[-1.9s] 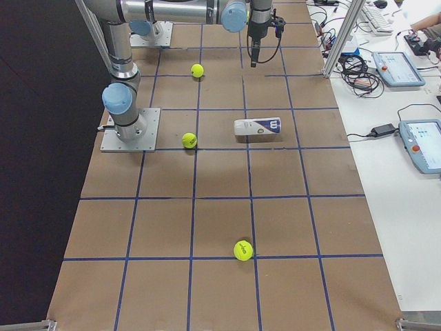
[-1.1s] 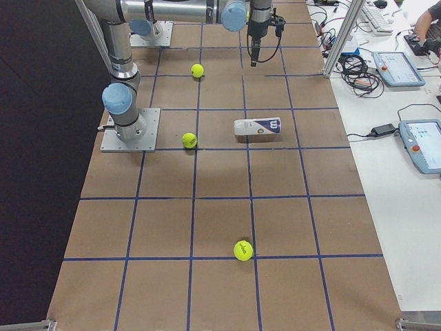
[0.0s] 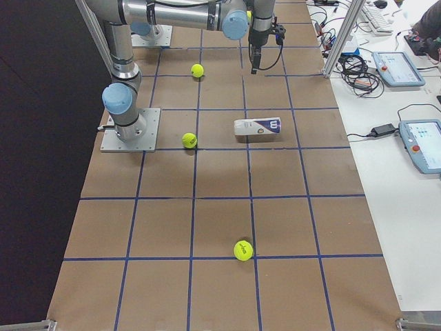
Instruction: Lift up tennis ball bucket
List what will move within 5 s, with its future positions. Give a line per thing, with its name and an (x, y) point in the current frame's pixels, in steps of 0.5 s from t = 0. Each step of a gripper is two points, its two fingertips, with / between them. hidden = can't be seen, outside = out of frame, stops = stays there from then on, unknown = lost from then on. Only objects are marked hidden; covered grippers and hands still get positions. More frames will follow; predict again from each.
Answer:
white tennis ball can: (257, 127) (257, 127) (257, 127) (259, 123) (262, 117) (264, 101) (267, 73) (271, 66) (270, 71) stops
robot's right gripper: (253, 60)/(253, 73) (254, 92)/(257, 106) (258, 112)/(261, 126) (258, 119)/(262, 132) (261, 118)/(264, 128) (267, 90)/(275, 99) (266, 61)/(278, 63) (263, 60)/(276, 58) (262, 65)/(276, 61) (262, 64)/(277, 60) (269, 54)/(286, 52)

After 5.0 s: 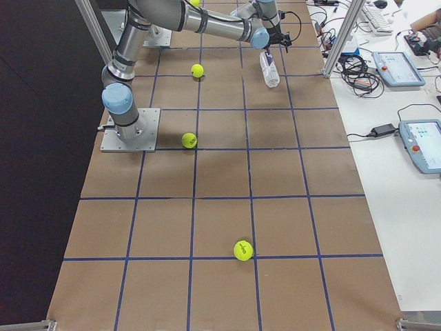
white tennis ball can: (269, 70) (270, 69) (271, 69) (271, 69) (271, 69) (272, 69) (273, 67) (275, 56) (277, 45) (277, 40) (274, 41)
robot's left gripper: outside outside (257, 14)/(260, 21) (264, 36)/(268, 40) (264, 49)/(268, 50) (264, 56)/(267, 55) (267, 51)/(269, 51) (272, 37)/(272, 36) (275, 23)/(276, 23) (272, 12)/(272, 13) (270, 24)/(270, 24)
robot's right gripper: (269, 54)/(286, 52) (274, 45)/(291, 46) (274, 49)/(289, 56) (268, 55)/(281, 66) (264, 54)/(276, 66) (264, 55)/(275, 67) (261, 55)/(272, 67) (256, 55)/(263, 69) (254, 55)/(256, 69) (253, 52)/(253, 65) (251, 47)/(251, 60)

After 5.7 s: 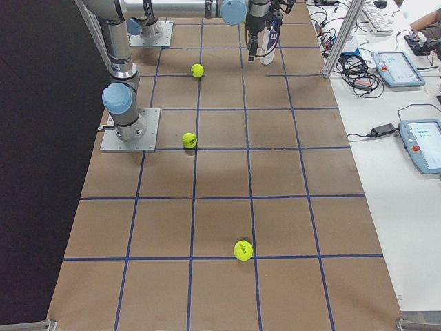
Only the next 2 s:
robot's left gripper: (269, 27)/(268, 28) (271, 9)/(267, 20) outside outside outside

